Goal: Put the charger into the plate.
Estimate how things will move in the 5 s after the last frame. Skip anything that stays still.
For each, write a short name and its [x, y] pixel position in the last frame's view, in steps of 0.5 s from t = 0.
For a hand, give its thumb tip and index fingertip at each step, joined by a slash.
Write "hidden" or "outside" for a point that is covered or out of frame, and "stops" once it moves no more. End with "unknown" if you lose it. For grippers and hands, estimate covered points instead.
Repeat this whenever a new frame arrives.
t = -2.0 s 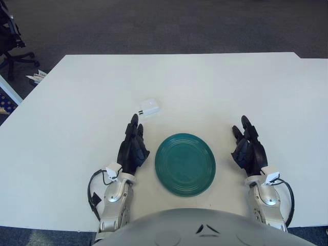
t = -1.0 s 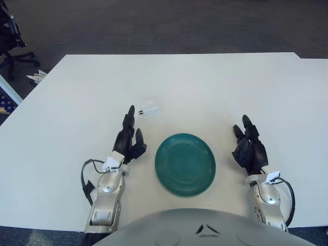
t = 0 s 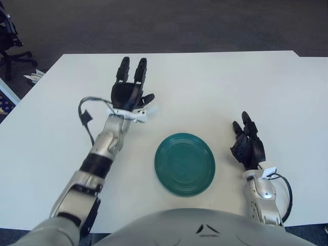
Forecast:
left robot hand: [154, 95]/[144, 58] [160, 103]/[157, 71] [161, 104]/[160, 74] [164, 106]/[164, 82] [163, 107]/[162, 85] [161, 113]/[158, 92] [159, 114]/[156, 94] [158, 113]/[154, 92] [158, 112]/[153, 92] [159, 112]/[156, 94] [160, 112]/[157, 95]

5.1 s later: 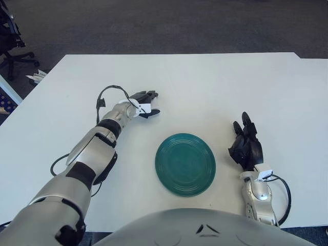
white charger: [151, 105] [151, 105] [153, 105] [153, 104] [153, 103] [152, 102] [154, 101] [157, 101] [158, 102] [166, 111] [175, 123]
left robot hand: [160, 111]/[157, 95] [160, 112]/[158, 95] [163, 113]/[159, 95] [163, 112]/[159, 94] [163, 110]/[158, 92] [163, 108]/[157, 91] [163, 108]/[158, 90] [163, 110]/[162, 91] [163, 112]/[166, 93] [168, 124]/[176, 102] [174, 138]/[188, 114]
right robot hand: [240, 136]/[244, 112] [240, 136]/[244, 112] [241, 137]/[244, 113] [243, 138]/[246, 114] [245, 138]/[248, 115] [246, 138]/[250, 115] [248, 138]/[252, 115] [249, 138]/[253, 115] [250, 137]/[255, 113] stops

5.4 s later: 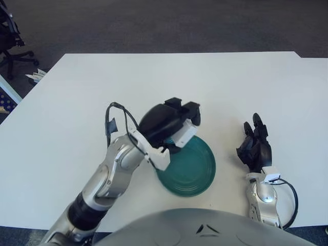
white charger: [182, 132] [190, 162] [190, 174] [188, 176] [188, 173] [189, 166] [191, 163] [192, 162] [194, 163] [196, 168] [195, 168]
left robot hand: [179, 149]/[197, 124] [183, 179]/[209, 156] [180, 190]/[209, 170] [179, 191]/[206, 172] [181, 187]/[204, 167] [183, 180]/[204, 161] [185, 176]/[206, 157] [188, 177]/[206, 154] [194, 179]/[204, 149] [197, 182]/[206, 151] [190, 183]/[204, 154]

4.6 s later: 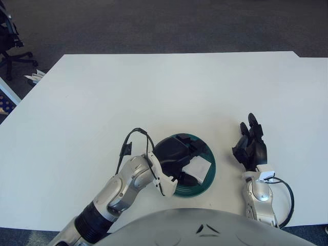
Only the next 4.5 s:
left robot hand: [197, 183]/[206, 151] [188, 183]/[203, 154] [181, 173]/[197, 144] [164, 147]/[175, 120] [148, 133]/[157, 112] [134, 124]/[142, 109] [129, 126]/[139, 112] [132, 127]/[140, 113] [134, 128]/[142, 114] [139, 132]/[148, 118]

